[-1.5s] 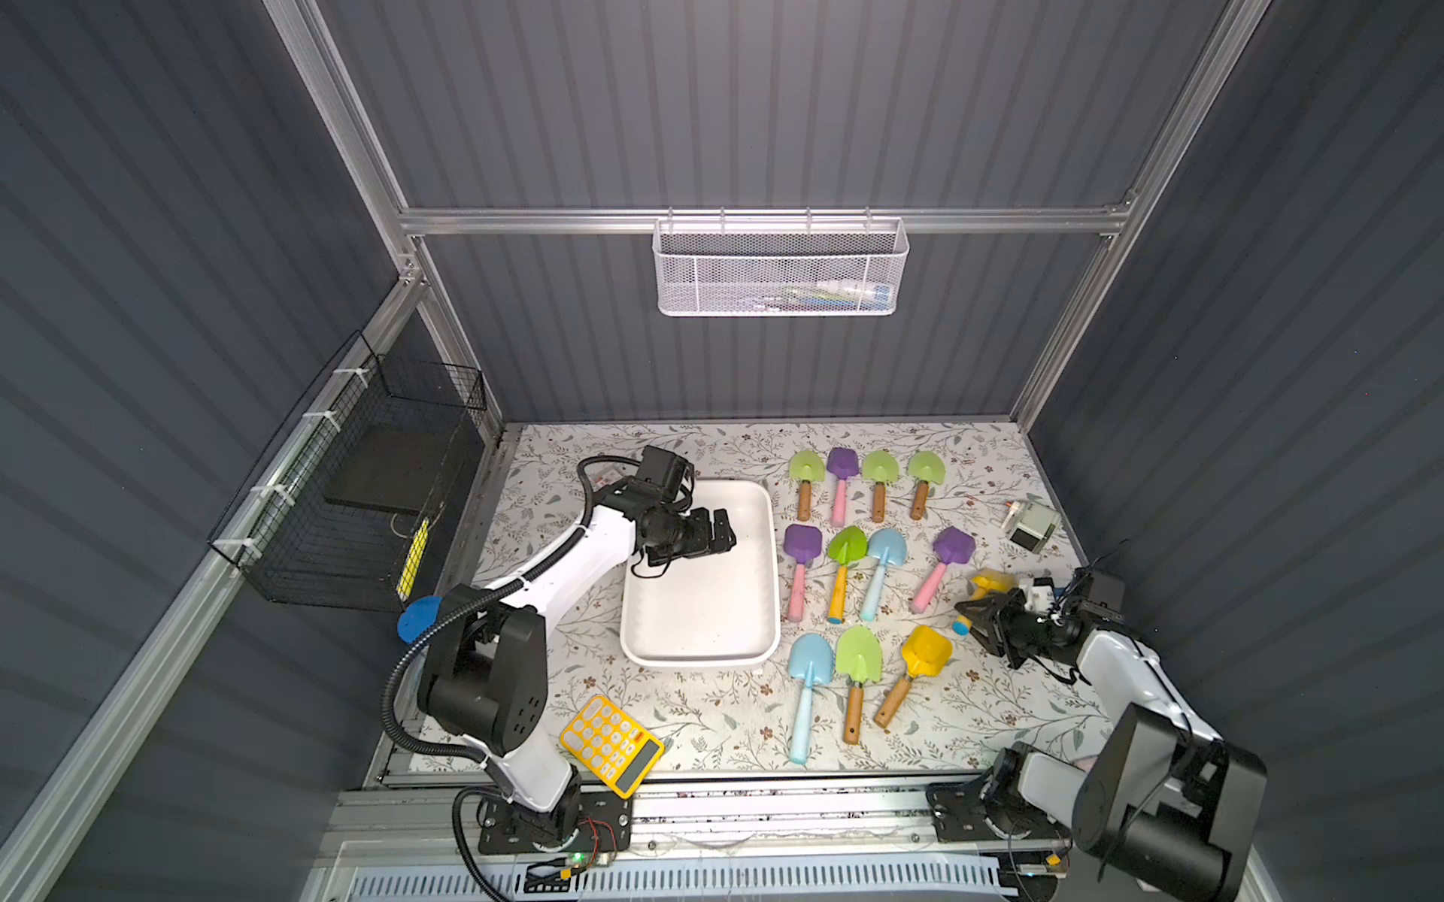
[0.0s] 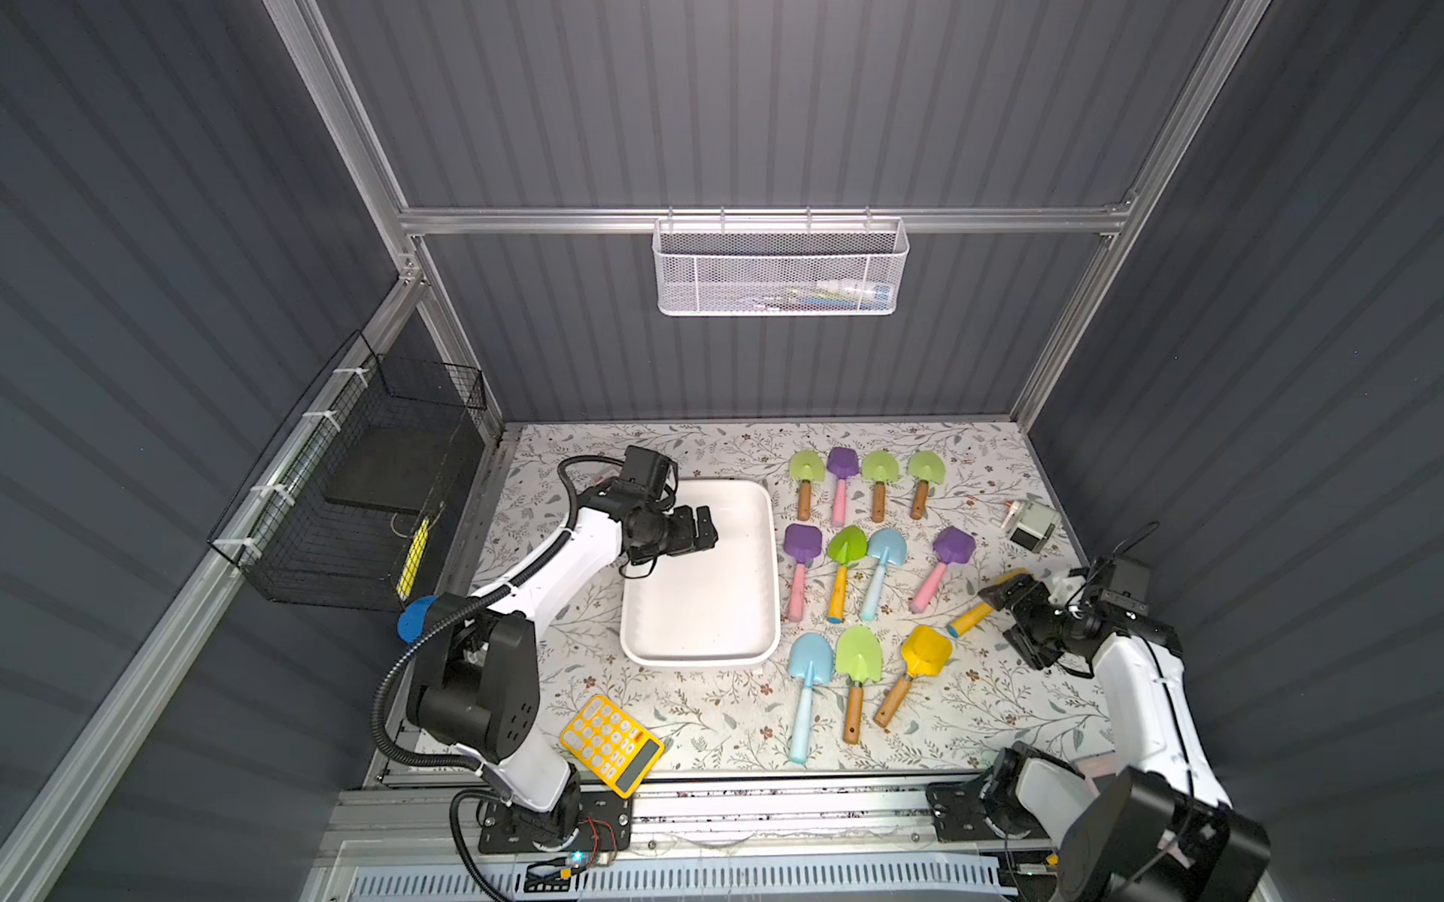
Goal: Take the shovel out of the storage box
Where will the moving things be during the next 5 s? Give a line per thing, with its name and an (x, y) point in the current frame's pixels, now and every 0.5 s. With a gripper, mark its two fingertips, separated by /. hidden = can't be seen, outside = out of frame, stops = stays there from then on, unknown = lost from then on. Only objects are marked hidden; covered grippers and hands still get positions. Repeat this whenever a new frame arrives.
white storage box: (699, 573) (699, 573) (699, 573) (687, 567) (685, 571) (681, 571) (670, 568) (667, 577) (667, 577) (676, 578) (693, 584)
robot's left gripper: (664, 548)/(714, 536) (622, 517)/(677, 505) (587, 536)/(644, 535) (569, 544)/(624, 544) (573, 537)/(627, 540) (574, 543)/(628, 546) (580, 539)/(632, 544) (575, 530)/(629, 537) (520, 520)/(577, 510) (553, 538)/(605, 532) (571, 542)/(621, 541)
robot's right gripper: (984, 592)/(1005, 629) (963, 519)/(1008, 542) (943, 528)/(999, 537) (943, 545)/(999, 552) (943, 535)/(1000, 540) (941, 540)/(995, 545) (947, 526)/(1002, 534) stops

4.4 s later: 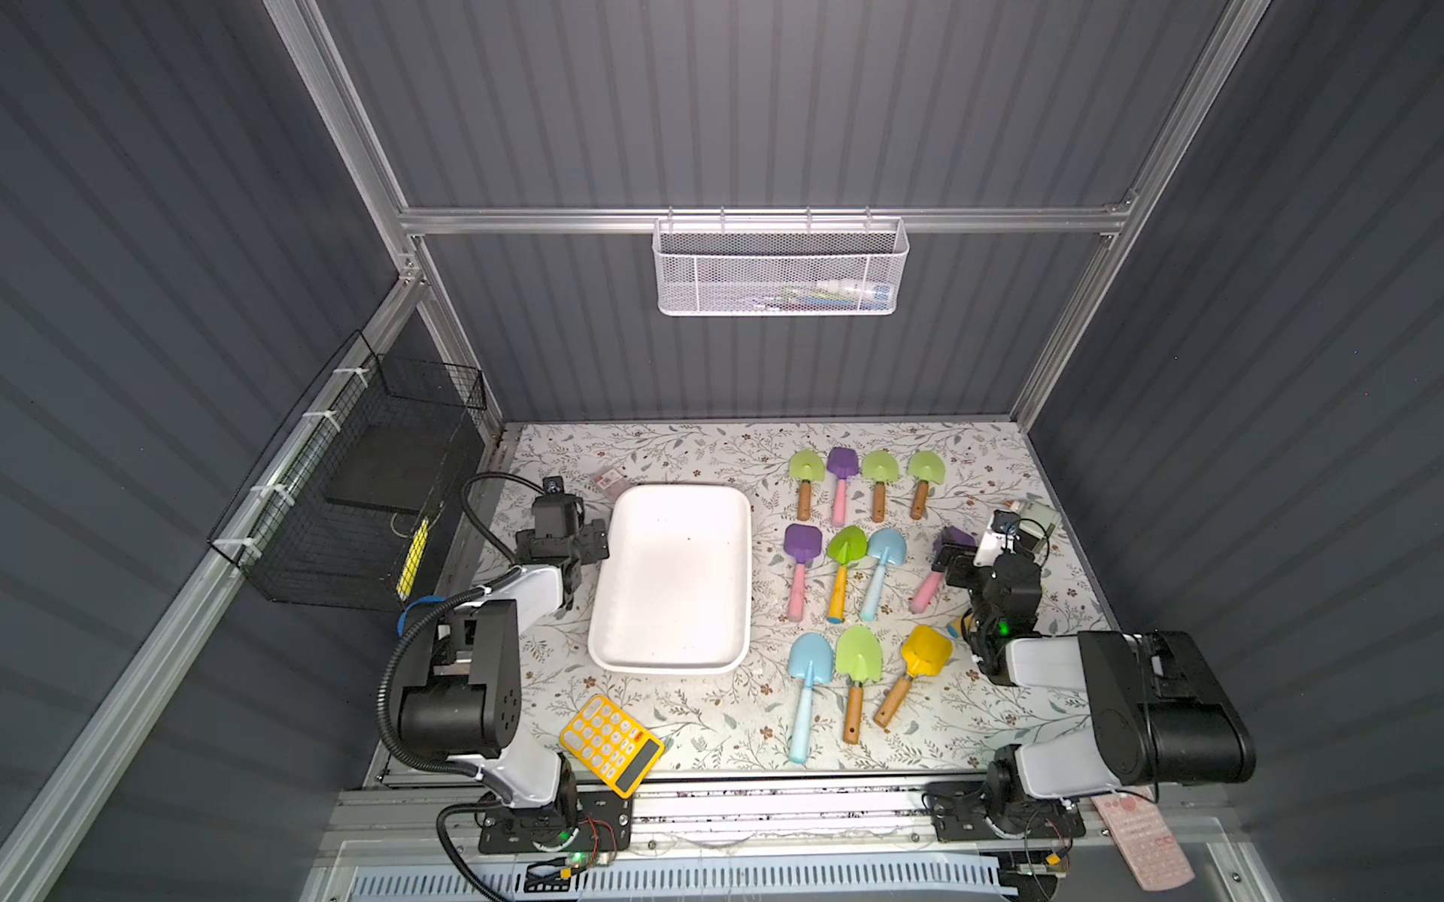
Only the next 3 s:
white storage box: (672, 577) (689, 583) (699, 586) stops
robot's left gripper: (540, 539)/(594, 531) (571, 550)/(621, 547) (573, 559)/(623, 559) (571, 548)/(622, 548) (571, 557)/(623, 557) (560, 555)/(613, 551) (556, 549)/(609, 544)

